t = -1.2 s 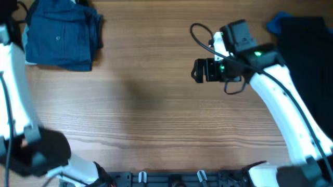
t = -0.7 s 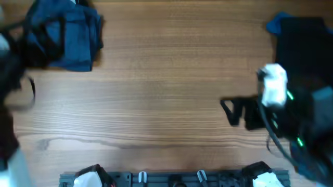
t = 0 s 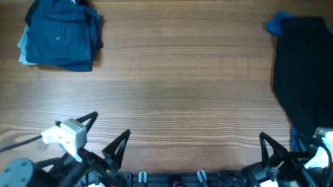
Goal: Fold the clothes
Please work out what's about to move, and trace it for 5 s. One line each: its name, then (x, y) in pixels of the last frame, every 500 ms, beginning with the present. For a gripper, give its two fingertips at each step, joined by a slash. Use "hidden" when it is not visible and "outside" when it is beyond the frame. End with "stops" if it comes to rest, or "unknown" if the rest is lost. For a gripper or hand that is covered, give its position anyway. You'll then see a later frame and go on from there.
robot's left gripper: (96, 111)/(127, 128) (104, 113)/(131, 129) (104, 113)/(131, 129) (104, 113)/(131, 129) (104, 113)/(131, 129) (104, 113)/(131, 129) (104, 113)/(131, 129) (104, 113)/(131, 129) (105, 113)/(131, 129) (117, 113)/(141, 139) (106, 95)/(132, 108)
robot's right gripper: (262, 133)/(294, 133) (252, 111)/(280, 117) (252, 111)/(280, 118) (253, 104)/(280, 114) (242, 93)/(265, 97) (244, 93)/(266, 96) stops

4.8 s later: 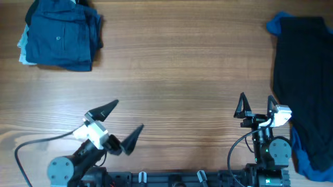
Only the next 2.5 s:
robot's left gripper: (120, 101)/(144, 126) (97, 96)/(123, 100) (91, 99)/(117, 99) stops

